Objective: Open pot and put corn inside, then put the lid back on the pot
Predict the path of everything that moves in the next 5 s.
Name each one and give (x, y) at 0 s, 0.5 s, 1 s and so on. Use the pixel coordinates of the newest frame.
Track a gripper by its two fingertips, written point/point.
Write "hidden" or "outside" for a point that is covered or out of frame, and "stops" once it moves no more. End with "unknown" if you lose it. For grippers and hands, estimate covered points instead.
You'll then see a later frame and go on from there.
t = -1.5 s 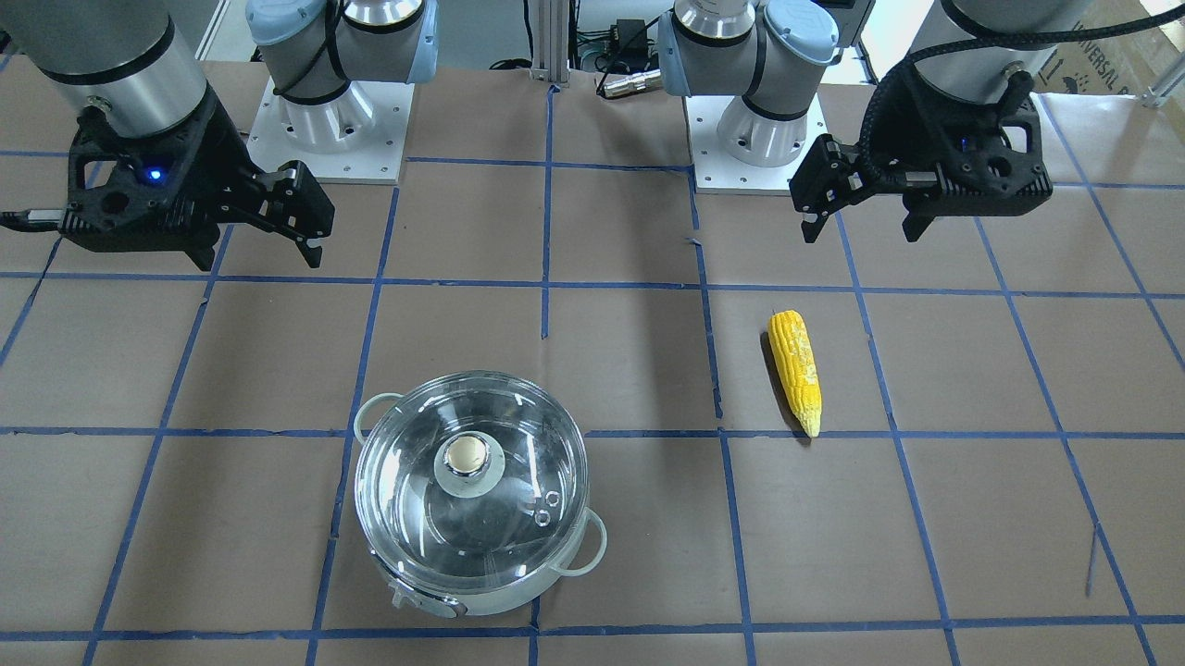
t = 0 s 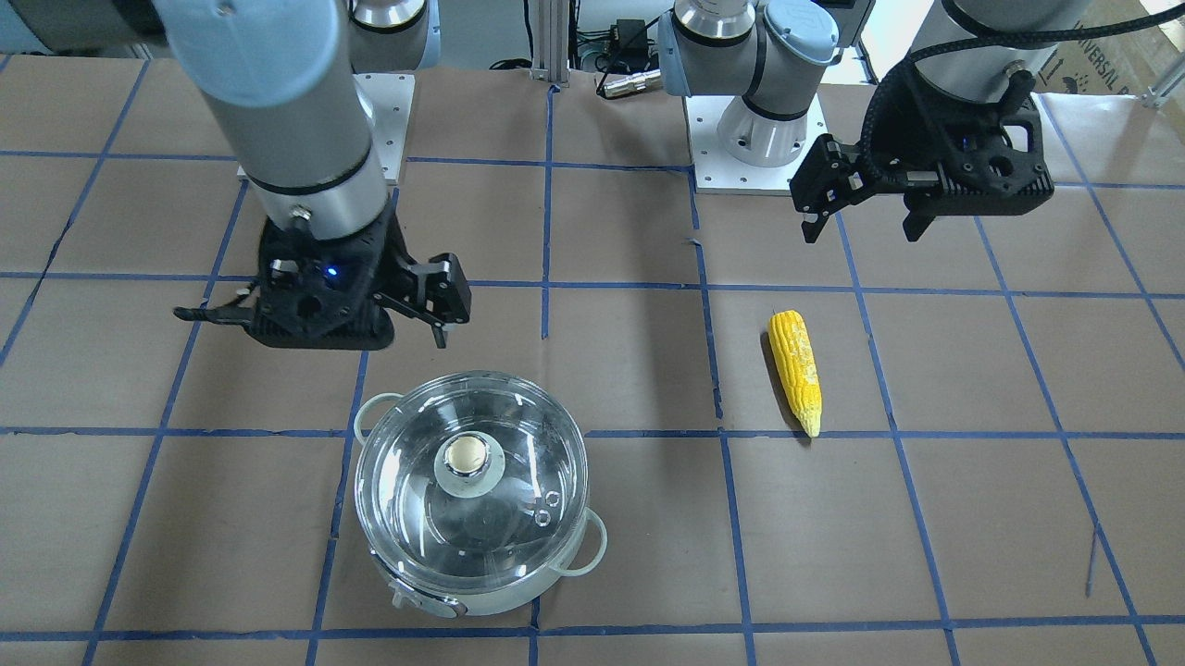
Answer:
glass pot lid with knob: (470, 481) (470, 481) (470, 481) (470, 481) (468, 477) (465, 471) (386, 409) (286, 332) (219, 277) (222, 269) (224, 262)
robot's left gripper: (904, 235)/(811, 236) (904, 235)/(811, 237) (904, 235)/(811, 237) (904, 235)/(811, 237) (904, 235)/(811, 237) (904, 235)/(811, 237) (904, 236)/(811, 237) (897, 270)/(815, 265) (872, 324)/(804, 319) (830, 354)/(770, 349) (819, 359)/(768, 354)
robot's right gripper: (451, 353)/(355, 350) (494, 430)/(404, 424) (501, 463)/(414, 458) (500, 471)/(419, 466) (491, 469)/(432, 466) (484, 463)/(438, 461) (455, 416)/(403, 413) (294, 304)/(234, 300) (228, 249)/(168, 245) (232, 242)/(173, 237) (236, 240)/(178, 236)

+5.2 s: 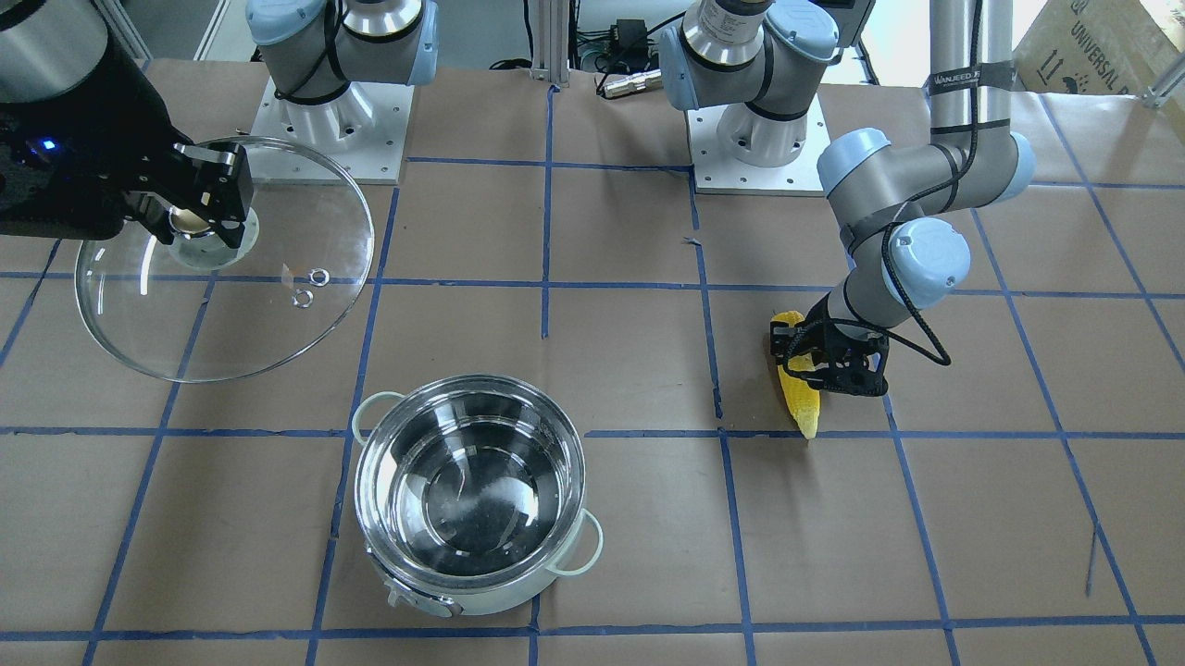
glass pot lid with knob: (224, 261) (222, 261) (219, 261) (199, 262) (175, 264) (160, 264) (163, 263) (182, 274) (301, 352) (419, 430) (460, 461)
yellow corn cob: (794, 374) (765, 393) (735, 412) (656, 439) (565, 466) (502, 485) (492, 487) stops
robot's left gripper: (811, 361)/(775, 357) (805, 373)/(788, 371) (752, 392)/(733, 391) (625, 434)/(604, 434) (525, 456)/(506, 455) (518, 457)/(493, 455) (545, 456)/(468, 449) (637, 438)/(547, 427) (820, 319)/(728, 310) (886, 235)/(793, 232) (883, 242)/(790, 239)
robot's right gripper: (236, 239)/(177, 235) (231, 239)/(172, 235) (231, 239)/(172, 235) (231, 240)/(172, 237) (195, 243)/(136, 240) (158, 243)/(99, 240) (156, 242)/(97, 240) (188, 241)/(128, 240) (383, 313)/(328, 315) (472, 423)/(422, 427) (483, 453)/(435, 457)

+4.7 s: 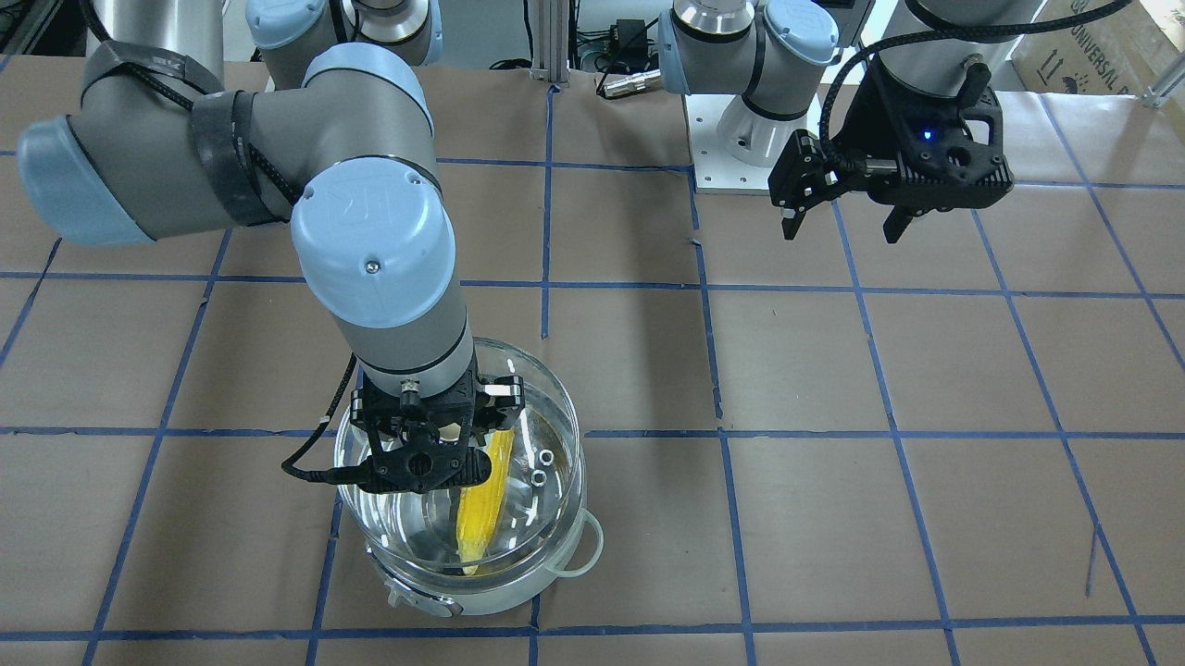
glass pot lid with knob: (457, 455) (462, 464) (466, 472) stops
robot's right gripper: (476, 435)/(427, 439) (486, 458)/(439, 463) (489, 466)/(442, 471) (490, 469)/(444, 474) (492, 465)/(446, 470) (489, 460)/(443, 465) (488, 461)/(442, 466) stops

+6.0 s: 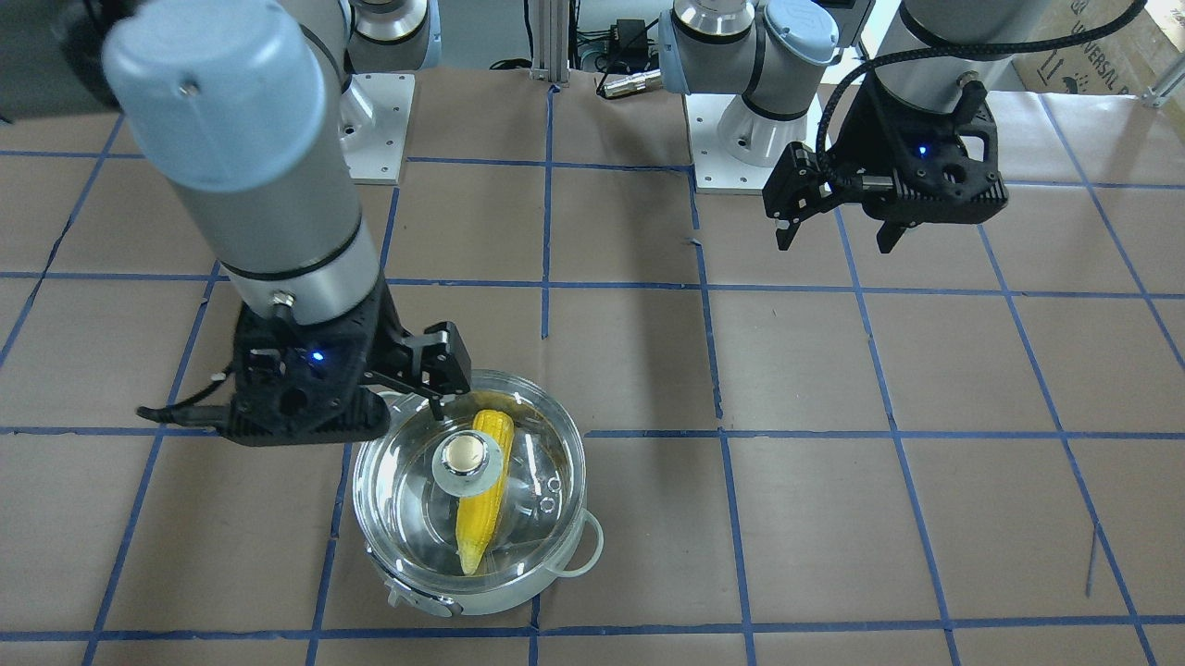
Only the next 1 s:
robot's right gripper: (433, 411)/(327, 417) (309, 302)/(203, 302) (282, 265)/(179, 261)

